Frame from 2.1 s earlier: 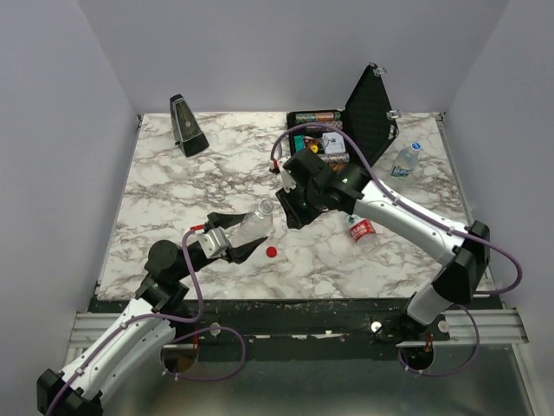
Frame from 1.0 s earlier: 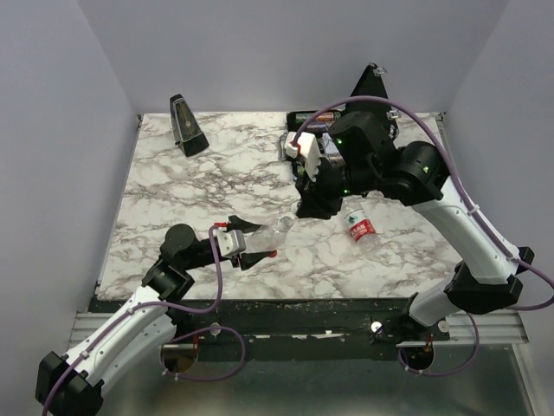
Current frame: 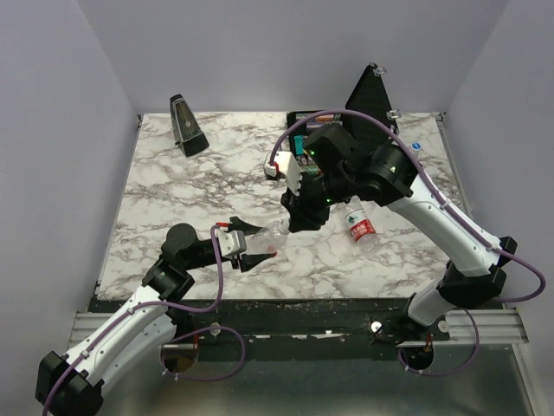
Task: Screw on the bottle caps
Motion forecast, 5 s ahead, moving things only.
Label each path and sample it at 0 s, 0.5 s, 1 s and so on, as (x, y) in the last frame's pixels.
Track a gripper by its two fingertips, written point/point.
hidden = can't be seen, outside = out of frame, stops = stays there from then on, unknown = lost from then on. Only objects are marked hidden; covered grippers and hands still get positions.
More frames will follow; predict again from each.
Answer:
clear unlabeled plastic bottle: (268, 238) (269, 240) (271, 244) (272, 242) (270, 234) (273, 225) (274, 224) (274, 220) (281, 228) (285, 234) (287, 235)
robot's left gripper: (270, 231)/(275, 253) (271, 234)/(275, 256) (273, 238)/(277, 260) (279, 240)/(281, 262) (273, 224)/(281, 245) (270, 214)/(281, 231) (267, 213)/(280, 228) (270, 215)/(284, 229) (282, 221)/(289, 240) (291, 226)/(294, 247) (292, 229)/(294, 248)
robot's right gripper: (290, 228)/(292, 219) (291, 230)/(293, 221) (291, 235)/(292, 226) (296, 239)/(295, 229) (287, 228)/(292, 221) (284, 216)/(293, 214) (280, 210)/(293, 208) (271, 196)/(295, 188) (310, 210)/(318, 185) (309, 218)/(309, 194) (301, 219)/(299, 198)

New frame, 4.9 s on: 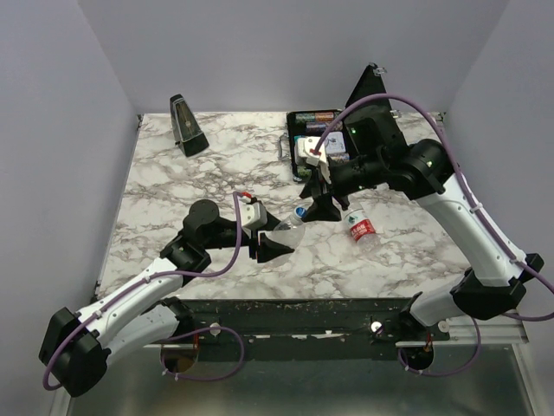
clear unlabeled plastic bottle: (287, 235) (287, 235) (285, 228) (280, 211) (282, 223) (283, 229) (284, 230) (282, 226) (280, 224) (278, 221) (280, 227)
blue and white bottle cap: (299, 211) (299, 211) (297, 204) (292, 187) (296, 199) (298, 205) (298, 206) (296, 201) (293, 198) (285, 193) (289, 200)
robot's left gripper: (292, 229)/(294, 249) (292, 228)/(295, 248) (288, 221)/(293, 240) (281, 204)/(291, 221) (285, 213)/(293, 232) (289, 219)/(294, 239) (290, 218)/(295, 239) (288, 213)/(295, 232) (285, 213)/(293, 230) (279, 208)/(289, 224) (285, 216)/(292, 235)
robot's right gripper: (302, 219)/(300, 197) (300, 219)/(297, 201) (296, 208)/(296, 206) (293, 204)/(295, 195) (304, 210)/(306, 188) (302, 220)/(301, 193) (300, 222)/(298, 195) (298, 222)/(296, 195) (295, 220)/(295, 195) (300, 232)/(299, 208) (302, 223)/(302, 194)

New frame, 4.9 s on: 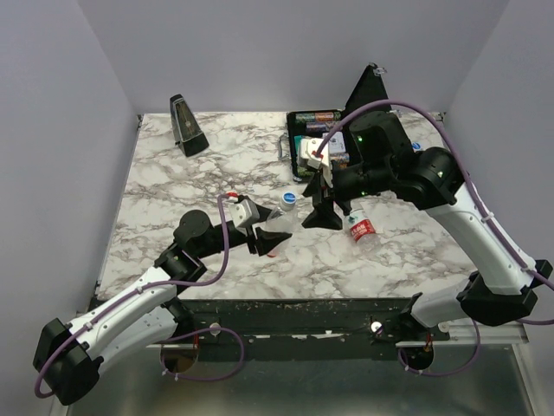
clear unlabeled plastic bottle: (280, 226) (282, 231) (281, 226) (281, 226) (283, 231) (286, 234) (287, 235) (285, 231) (275, 213) (277, 208) (284, 223)
blue and white bottle cap: (288, 198) (293, 205) (290, 199) (290, 198) (295, 207) (298, 211) (299, 211) (299, 211) hidden (294, 188) (300, 206)
robot's left gripper: (284, 214)/(291, 233) (288, 219)/(294, 238) (285, 215)/(293, 233) (278, 207)/(289, 223) (288, 221)/(294, 240) (292, 227)/(296, 246) (292, 226)/(296, 246) (288, 221)/(294, 240) (265, 199)/(279, 213) (271, 190)/(284, 206) (287, 222)/(289, 242)
robot's right gripper: (303, 224)/(303, 195) (294, 222)/(292, 194) (293, 222)/(292, 195) (299, 231)/(297, 206) (302, 219)/(301, 192) (296, 219)/(293, 196) (297, 221)/(294, 203) (294, 215)/(293, 205) (281, 190)/(287, 185) (285, 186)/(296, 170) (317, 224)/(314, 198)

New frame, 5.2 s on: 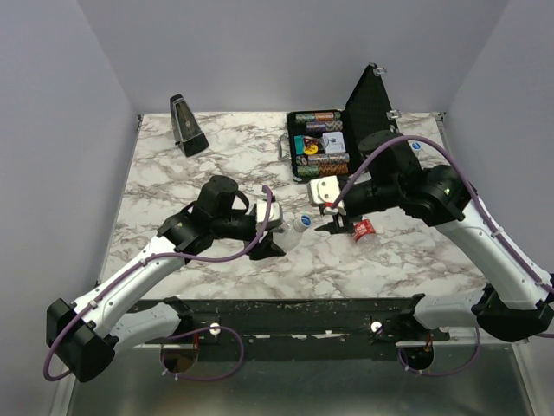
clear unlabeled plastic bottle: (288, 237) (287, 237) (287, 237) (279, 220) (273, 212) (280, 223) (288, 237) (285, 233) (278, 222) (272, 214) (268, 215)
blue and white bottle cap: (305, 222) (304, 224) (305, 223) (296, 207) hidden hidden (306, 224) (301, 217) (294, 204) (287, 196) (279, 195)
robot's left gripper: (285, 233)/(286, 253) (284, 236)/(284, 256) (285, 234)/(286, 254) (276, 214)/(285, 233) (263, 204)/(277, 219) (272, 221)/(279, 240) (289, 238)/(289, 258) (291, 239)/(290, 259) (283, 226)/(286, 246) (265, 208)/(278, 224) (256, 200)/(272, 214)
robot's right gripper: (315, 229)/(310, 203) (306, 232)/(299, 210) (303, 228)/(299, 219) (295, 208)/(295, 205) (290, 196)/(292, 195) (300, 209)/(304, 190) (306, 229)/(301, 207) (306, 235)/(301, 218) (299, 225)/(297, 214) (284, 206)/(291, 202) (284, 200)/(296, 190)

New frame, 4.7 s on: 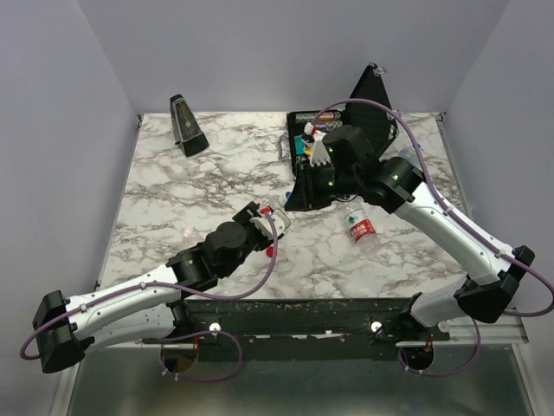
clear unlabeled plastic bottle: (271, 213) (266, 216) (271, 219) (277, 223) (307, 209) (370, 200) (421, 195) (418, 184) (416, 184) (416, 184) hidden
blue and white bottle cap: (287, 196) (274, 195) hidden hidden hidden hidden hidden hidden hidden hidden hidden
robot's left gripper: (262, 205)/(276, 220) (257, 208)/(272, 221) (272, 214)/(286, 229) (274, 214)/(287, 229) (259, 204)/(284, 224) (193, 192)/(226, 198) (182, 196)/(216, 202) (181, 194)/(215, 200) (181, 194)/(215, 200) (183, 194)/(217, 201) (188, 194)/(221, 201)
robot's right gripper: (285, 207)/(292, 205) (286, 194)/(300, 179) (271, 194)/(284, 180) (275, 201)/(281, 196) (291, 190)/(297, 186) (392, 168)/(400, 167) (437, 166)/(445, 168) (428, 162)/(435, 163) (420, 161)/(438, 165) (419, 150)/(447, 155) (365, 181)/(393, 178)

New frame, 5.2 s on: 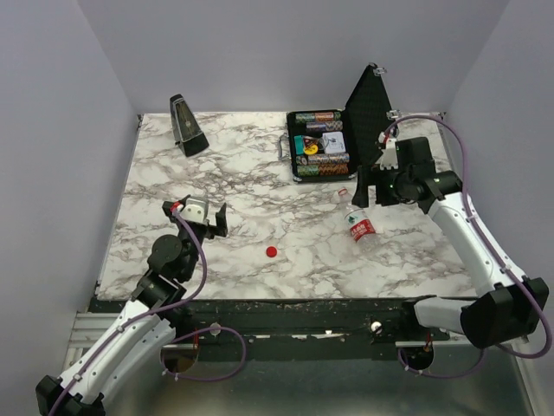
red-label plastic bottle: (359, 223) (359, 223) (357, 223) (348, 217) (333, 208) (318, 199) (307, 203) (298, 210) (289, 216) stops
robot's left gripper: (192, 195)/(224, 202) (212, 199)/(241, 209) (215, 201)/(244, 206) (211, 195)/(241, 203) (223, 200)/(251, 210) (249, 195)/(271, 205) (274, 187)/(291, 203) (281, 185)/(296, 200) (292, 193)/(302, 207) (293, 194)/(300, 208) (296, 197)/(301, 209)
robot's right gripper: (355, 201)/(382, 198) (344, 213)/(370, 210) (346, 222)/(369, 219) (346, 229)/(366, 226) (346, 225)/(361, 223) (316, 208)/(326, 205) (288, 221)/(293, 215) (286, 229)/(289, 221) (285, 233)/(287, 224) (285, 231)/(286, 222) (281, 234)/(282, 224)

